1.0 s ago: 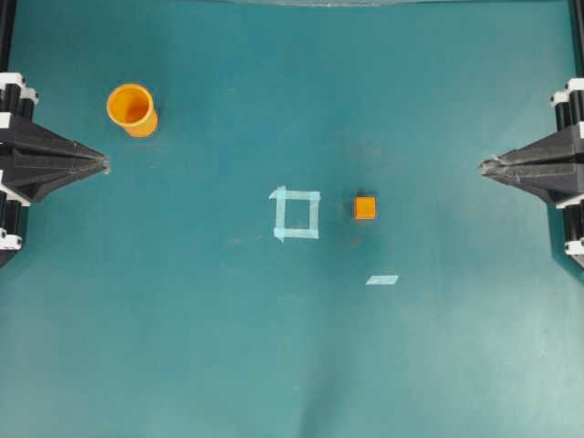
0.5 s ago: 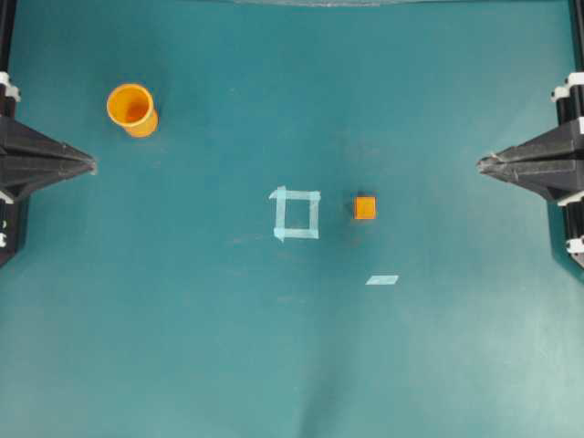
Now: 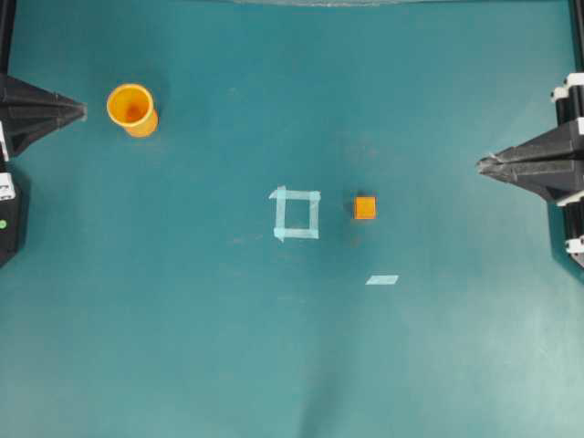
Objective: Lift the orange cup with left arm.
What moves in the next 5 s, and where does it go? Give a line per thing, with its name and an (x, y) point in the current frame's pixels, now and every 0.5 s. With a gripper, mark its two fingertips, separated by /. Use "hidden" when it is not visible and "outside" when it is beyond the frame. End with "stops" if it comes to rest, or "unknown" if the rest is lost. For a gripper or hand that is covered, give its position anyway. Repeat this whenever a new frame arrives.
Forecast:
orange cup: (132, 110) (132, 110) (132, 110) (132, 110) (132, 110) (132, 110) (132, 110) (132, 110) (133, 110) (141, 107) (156, 101)
robot's left gripper: (85, 105)/(87, 112) (84, 106)/(85, 114) (79, 94)/(88, 137) (78, 91)/(95, 133) (83, 88)/(106, 130) (97, 99)/(125, 132) (96, 113)/(122, 145) (107, 122)/(133, 153) (120, 111)/(147, 141) (133, 102)/(160, 133) (150, 92)/(176, 126)
robot's right gripper: (482, 182)/(480, 157) (480, 183)/(478, 159) (479, 184)/(477, 159) (477, 186)/(475, 162) (475, 187)/(473, 163) (470, 189)/(468, 165) (469, 191)/(467, 167) (467, 191)/(465, 168) (466, 192)/(464, 169) stops

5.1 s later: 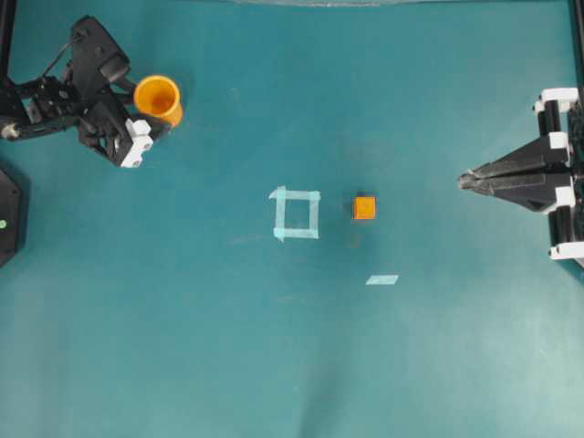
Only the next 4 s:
orange cup: (158, 100) (163, 105) (167, 104) (169, 104) (170, 102) (168, 91) (159, 76) (150, 69) (142, 64)
robot's left gripper: (152, 93)/(177, 128) (154, 96)/(181, 135) (166, 92)/(193, 131) (171, 97)/(192, 129) (172, 96)/(194, 127) (169, 86)/(191, 118) (163, 68)/(185, 104) (148, 62)/(170, 100) (147, 55)/(169, 94)
robot's right gripper: (465, 195)/(462, 172) (465, 199)/(462, 176) (464, 204)/(461, 181) stops

